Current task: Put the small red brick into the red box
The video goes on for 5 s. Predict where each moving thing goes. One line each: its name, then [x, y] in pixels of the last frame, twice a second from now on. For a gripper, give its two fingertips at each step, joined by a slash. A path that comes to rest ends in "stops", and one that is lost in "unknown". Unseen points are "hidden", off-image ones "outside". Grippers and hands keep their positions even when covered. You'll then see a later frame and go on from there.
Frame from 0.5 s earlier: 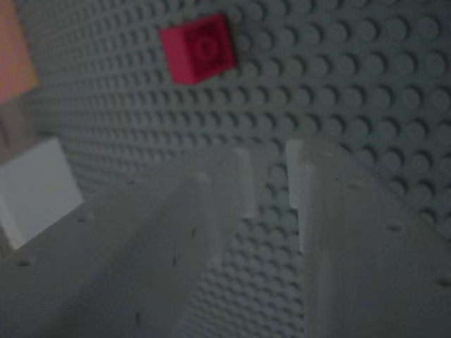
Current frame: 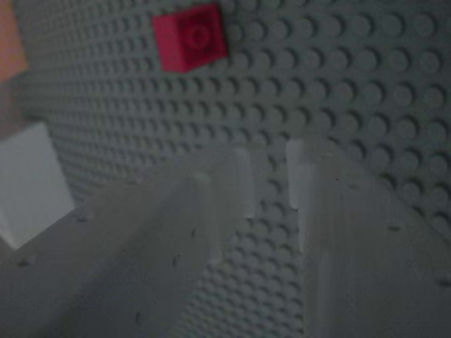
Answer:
small red brick: [190, 37] [209, 71] [229, 106] [219, 125] [209, 145] [214, 152] [229, 151] [244, 150] hidden hidden hidden
robot gripper: [259, 149]/[293, 142] [194, 147]/[293, 142] [129, 145]/[293, 142] [128, 145]/[293, 142] [127, 145]/[293, 142] [143, 145]/[294, 142] [171, 146]/[294, 141] [199, 147]/[295, 140] [221, 148]/[295, 141] [240, 148]/[294, 141] [259, 149]/[293, 142]

